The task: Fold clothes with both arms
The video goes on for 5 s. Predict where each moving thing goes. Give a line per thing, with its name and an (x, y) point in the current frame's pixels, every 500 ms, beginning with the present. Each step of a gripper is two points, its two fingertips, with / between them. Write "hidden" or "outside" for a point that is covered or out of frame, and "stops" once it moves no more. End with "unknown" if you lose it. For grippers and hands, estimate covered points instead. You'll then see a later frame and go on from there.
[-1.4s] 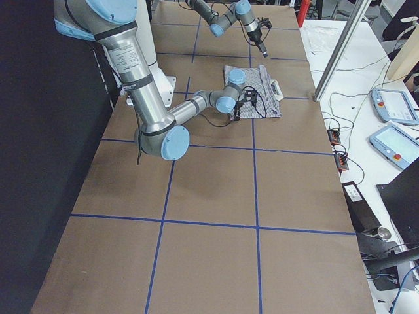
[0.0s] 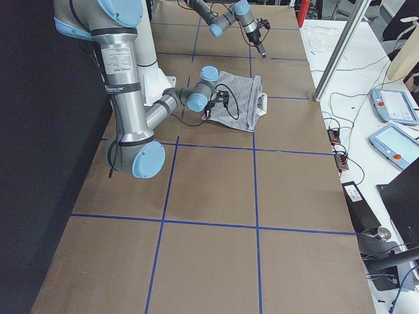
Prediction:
striped shirt: (234, 102) (226, 106) (217, 109) (209, 113) (208, 113) (208, 113) (208, 113) (208, 113) (215, 107) (222, 100) (230, 95)
robot's left gripper: (261, 53)/(265, 59) (257, 55)/(261, 60) (247, 58)/(251, 63) (212, 65)/(217, 70) (205, 75)/(211, 80) (207, 77)/(214, 82) (208, 78)/(214, 82) (208, 80)/(213, 83) (212, 80)/(212, 80) (231, 70)/(231, 70) (258, 69)/(258, 69)
robot's right gripper: (204, 118)/(204, 119) (176, 121)/(176, 121) (173, 114)/(173, 119) (195, 96)/(194, 110) (205, 94)/(204, 108) (206, 94)/(204, 108) stops

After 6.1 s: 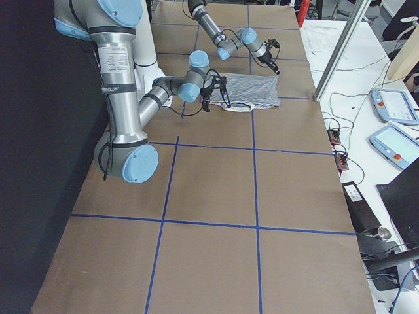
robot's left gripper: (277, 71)/(281, 74) (272, 66)/(276, 72) (263, 57)/(264, 63) (260, 53)/(260, 59) stops
robot's right gripper: (211, 96)/(210, 110) (216, 94)/(215, 107) (215, 90)/(216, 101) (205, 89)/(209, 97) (205, 92)/(208, 97) (206, 96)/(207, 98) (206, 97)/(207, 98) (208, 98)/(209, 98) (210, 102)/(210, 102) (205, 105)/(205, 105) (204, 108)/(205, 109)

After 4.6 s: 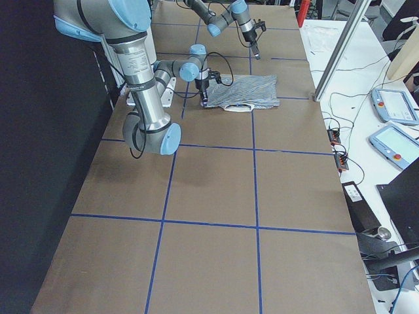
robot's right gripper: (205, 106)/(205, 106) (204, 107)/(205, 109) (215, 103)/(218, 110) (236, 98)/(240, 106) (238, 100)/(242, 108) (239, 103)/(243, 111) (242, 110)/(246, 118) (250, 116)/(255, 125) (259, 99)/(265, 108) (266, 90)/(271, 99) (262, 94)/(267, 103)

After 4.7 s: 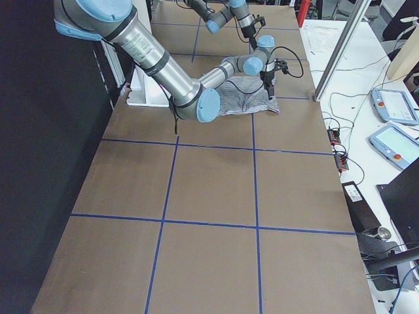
robot's left gripper: (258, 53)/(259, 57) (255, 50)/(257, 53) (255, 49)/(257, 51) (255, 48)/(257, 51) (255, 49)/(256, 51) (250, 51)/(252, 52) (235, 56)/(241, 58) (215, 67)/(223, 71) (206, 72)/(214, 76) (202, 74)/(210, 78) (203, 74)/(210, 78)
robot's right gripper: (266, 90)/(270, 99) (261, 98)/(266, 106) (260, 103)/(266, 112) (262, 108)/(268, 116) (269, 113)/(276, 121) (272, 104)/(279, 112) (249, 93)/(253, 104) (236, 83)/(236, 95) stops

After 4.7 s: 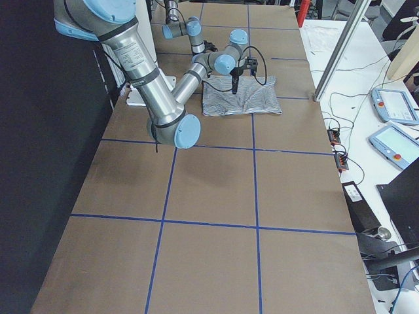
robot's right gripper: (235, 82)/(234, 94) (235, 83)/(234, 95) (234, 84)/(234, 96) (234, 86)/(233, 98) (234, 86)/(233, 98) (234, 87)/(233, 99) (230, 88)/(225, 100) (221, 91)/(211, 101) (214, 92)/(202, 100) (212, 95)/(200, 101) (211, 99)/(199, 104)

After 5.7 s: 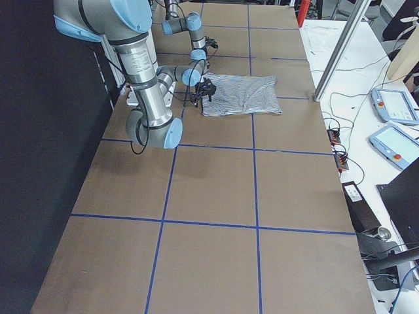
striped shirt: (240, 96) (240, 96) (240, 96) (240, 96) (240, 96) (240, 95) (239, 94) (232, 93) (232, 93) (231, 92) (236, 92)
robot's left gripper: (207, 75)/(207, 75) (207, 75)/(207, 75) (207, 75)/(207, 75) (207, 75)/(207, 75) (207, 75)/(207, 75) (207, 75)/(207, 75) (206, 73)/(206, 73) (199, 69)/(199, 70) (191, 64)/(191, 64) (205, 62)/(205, 62) (231, 67)/(231, 67)
robot's right gripper: (210, 102)/(197, 107) (209, 102)/(198, 107) (209, 102)/(200, 105) (207, 102)/(204, 103) (208, 100)/(205, 101) (208, 100)/(207, 100) (208, 97)/(207, 97) (198, 92)/(198, 92) (193, 89)/(192, 89) (214, 85)/(213, 85) (235, 87)/(235, 88)

